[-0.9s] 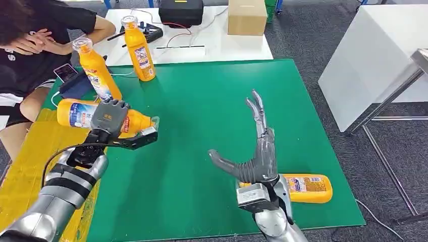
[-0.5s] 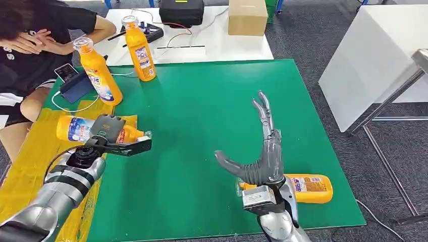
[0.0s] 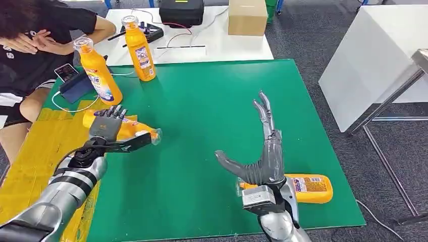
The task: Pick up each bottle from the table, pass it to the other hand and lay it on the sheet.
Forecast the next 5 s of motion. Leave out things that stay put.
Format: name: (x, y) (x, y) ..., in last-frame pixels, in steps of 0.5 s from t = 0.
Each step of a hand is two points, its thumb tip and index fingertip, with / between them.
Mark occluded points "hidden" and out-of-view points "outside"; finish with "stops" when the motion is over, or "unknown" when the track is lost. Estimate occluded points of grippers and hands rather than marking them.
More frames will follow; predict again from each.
orange juice bottle: (286, 188) (286, 188) (286, 188) (286, 188) (286, 187) (284, 185) (283, 180) (281, 174) (257, 153) (232, 131) (200, 117)
left robot hand: (130, 135)/(126, 110) (135, 122)/(122, 90) (132, 127)/(109, 91) (129, 132)/(95, 91) (130, 135)/(91, 91) (136, 137)/(100, 92) (138, 137)/(102, 92) (139, 138)/(104, 92) (153, 143)/(128, 95) (166, 149)/(152, 99) (178, 152)/(172, 101)
right robot hand: (217, 153)/(261, 92) (218, 154)/(263, 94) (251, 174)/(277, 120) (283, 193)/(292, 145) (300, 205)/(300, 161) (294, 205)/(298, 164) (293, 198)/(297, 163) (292, 192)/(295, 163) (267, 174)/(273, 144) (242, 156)/(251, 125) (212, 146)/(222, 113)
human hand on the left: (31, 38)/(38, 46) (39, 34)/(48, 41) (39, 28)/(48, 34) (39, 21)/(47, 28) (41, 15)/(51, 23) (48, 8)/(60, 19) (51, 9)/(64, 21) (55, 11)/(67, 23) outside outside outside
human hand on the right: (45, 31)/(29, 38) (45, 32)/(27, 40) (48, 45)/(33, 49) (50, 58)/(40, 58) (54, 66)/(46, 63) (57, 66)/(49, 64) (59, 66)/(52, 66) (62, 66)/(54, 67) (64, 65)/(57, 67) (67, 64)/(60, 66) (69, 63)/(62, 66)

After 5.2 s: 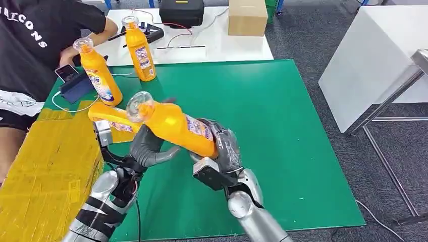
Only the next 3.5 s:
orange juice bottle: (176, 126) (158, 132) (156, 133) (135, 131) (114, 129) (99, 132) (107, 141) (118, 135)
left robot hand: (179, 148)/(173, 100) (178, 151)/(175, 99) (176, 149)/(168, 118) (153, 145)/(148, 116) (130, 140)/(129, 115) (113, 140)/(115, 118) (120, 147)/(125, 127) (125, 144)/(126, 122)
right robot hand: (193, 155)/(199, 120) (174, 161)/(181, 127) (173, 161)/(179, 128) (186, 159)/(202, 118) (199, 156)/(225, 108) (211, 153)/(247, 98) (216, 150)/(254, 95) (217, 149)/(255, 95)
human hand on the left: outside outside outside outside outside (68, 62)/(71, 68) (61, 60)/(65, 65) (64, 71)/(68, 75)

